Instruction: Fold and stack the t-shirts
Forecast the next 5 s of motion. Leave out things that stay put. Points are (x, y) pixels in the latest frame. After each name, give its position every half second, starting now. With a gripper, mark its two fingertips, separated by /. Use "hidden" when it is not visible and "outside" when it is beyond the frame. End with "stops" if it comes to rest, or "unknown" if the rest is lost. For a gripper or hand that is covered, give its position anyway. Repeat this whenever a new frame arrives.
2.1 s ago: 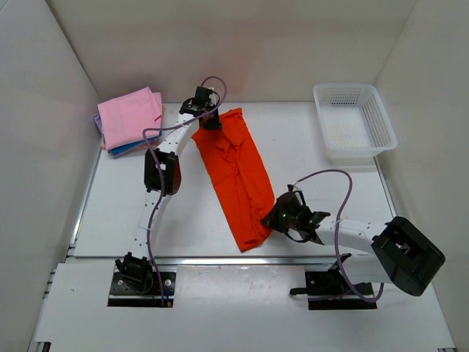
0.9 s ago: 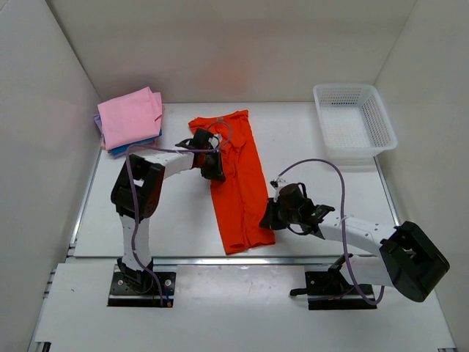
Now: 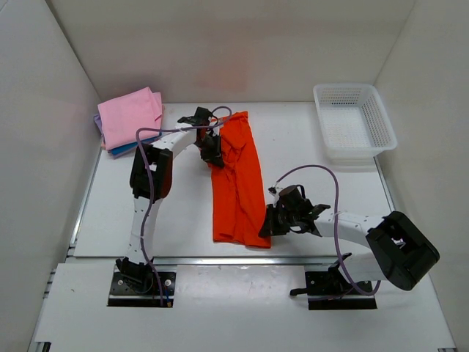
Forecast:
robot's left gripper: (220, 166)/(222, 166) (206, 165)/(208, 164) (209, 138)/(210, 138) (216, 134)/(216, 133) (223, 120)/(225, 119) (190, 157)/(193, 155) (179, 181)/(182, 180) (177, 177)/(180, 175) (180, 181)/(183, 179) (186, 197)/(189, 196) (197, 242)/(201, 241)
robot's right gripper: (260, 235)/(260, 235) (258, 237)/(258, 237) (258, 237)/(258, 237) (258, 237)/(258, 237) (250, 224)/(255, 223) (235, 237)/(241, 233) (215, 243)/(221, 238) (217, 243)/(218, 242) (229, 242)/(229, 242) (246, 245)/(248, 245) (267, 232)/(272, 233)

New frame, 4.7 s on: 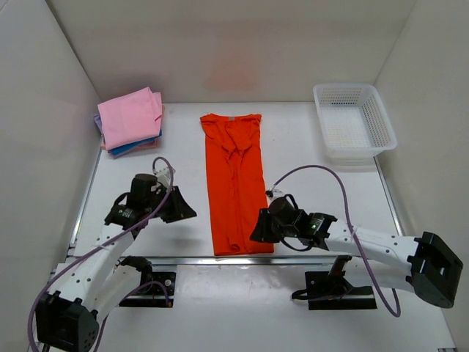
orange t-shirt: (236, 185) (236, 185) (236, 185) (236, 185) (235, 190) (234, 177) (233, 168) stops
robot's left gripper: (193, 214)/(196, 213) (201, 249)/(205, 248) (211, 254)/(216, 252) (219, 248)/(219, 248) (209, 255)/(209, 255) (208, 206)/(208, 206) (197, 172)/(205, 167) (196, 208)/(205, 203) (194, 183)/(202, 178) (195, 186)/(204, 181) (198, 176)/(206, 173)
robot's right gripper: (251, 237)/(253, 237) (272, 240)/(277, 241) (268, 245)/(275, 247) (267, 247)/(267, 247) (266, 256)/(266, 256) (264, 218)/(264, 218) (265, 170)/(271, 173) (261, 204)/(268, 207) (263, 182)/(268, 184) (259, 183)/(262, 185) (258, 177)/(260, 178)

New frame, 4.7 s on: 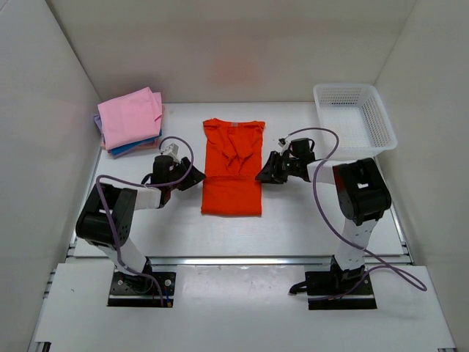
orange t-shirt: (232, 168) (232, 168) (232, 168) (232, 167) (232, 165) (231, 165) (231, 164) (231, 164) (231, 166) (232, 172) (233, 179)
robot's left gripper: (196, 180)/(205, 176) (199, 174)/(207, 170) (204, 174)/(210, 171) (208, 173)/(208, 173) (207, 153)/(207, 153) (205, 166)/(205, 166) (206, 167)/(206, 167) (206, 166)/(206, 166) (209, 175)/(209, 175) (206, 210)/(206, 210) (207, 226)/(207, 226)
robot's right gripper: (257, 178)/(260, 180) (257, 176)/(259, 177) (257, 175)/(258, 176) (256, 175)/(256, 175) (257, 165)/(257, 165) (258, 170)/(258, 170) (255, 168)/(258, 170) (254, 168)/(254, 168) (253, 179)/(253, 179) (256, 219)/(256, 219) (261, 232)/(261, 232)

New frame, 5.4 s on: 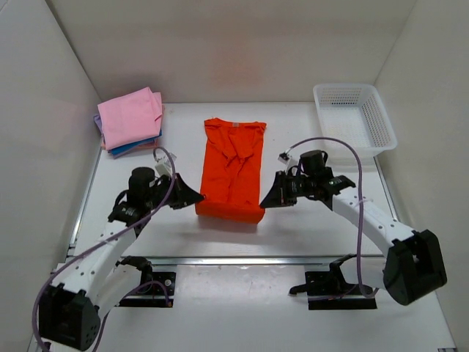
orange t-shirt: (232, 171) (232, 165) (232, 163) (232, 163) (234, 163) (229, 183) (237, 201) stops
robot's left gripper: (203, 197)/(203, 197) (204, 146)/(209, 144) (198, 160)/(207, 154) (201, 192)/(207, 189) (207, 201)/(207, 201) (207, 228)/(207, 228) (202, 237)/(203, 237) (201, 251)/(209, 247) (212, 247)/(212, 247) (210, 247)/(210, 247) (209, 244)/(209, 244)
robot's right gripper: (261, 205)/(261, 205) (258, 148)/(258, 148) (264, 167)/(268, 169) (257, 198)/(261, 201) (257, 201)/(258, 202) (261, 223)/(261, 223) (266, 242)/(266, 242) (265, 244)/(265, 244) (265, 243)/(265, 243) (267, 243)/(267, 243) (269, 245)/(269, 245)

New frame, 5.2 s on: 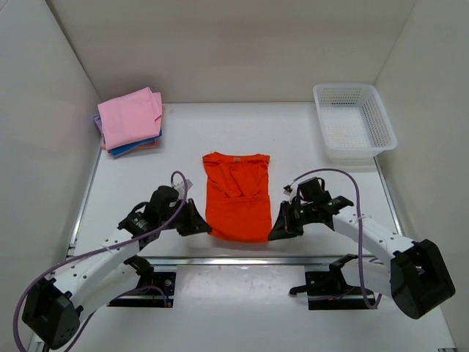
orange t-shirt: (237, 198) (236, 180) (237, 169) (237, 169) (238, 169) (227, 158) (190, 126) (159, 104) (153, 105) (143, 105) (140, 110)
robot's left gripper: (211, 228)/(211, 228) (205, 176)/(205, 176) (206, 144)/(216, 135) (199, 155)/(210, 150) (205, 167)/(221, 166) (217, 166)/(217, 166) (167, 91)/(168, 91) (144, 92)/(145, 92) (137, 91)/(138, 91) (122, 91)/(123, 91) (99, 99)/(116, 88)
robot's right gripper: (269, 237)/(269, 237) (266, 176)/(266, 176) (272, 139)/(276, 142) (280, 155)/(286, 157) (286, 159)/(290, 161) (291, 158)/(293, 159) (286, 157)/(288, 158) (282, 161)/(283, 162) (279, 168)/(280, 169) (271, 173)/(273, 174) (269, 176)/(270, 177)

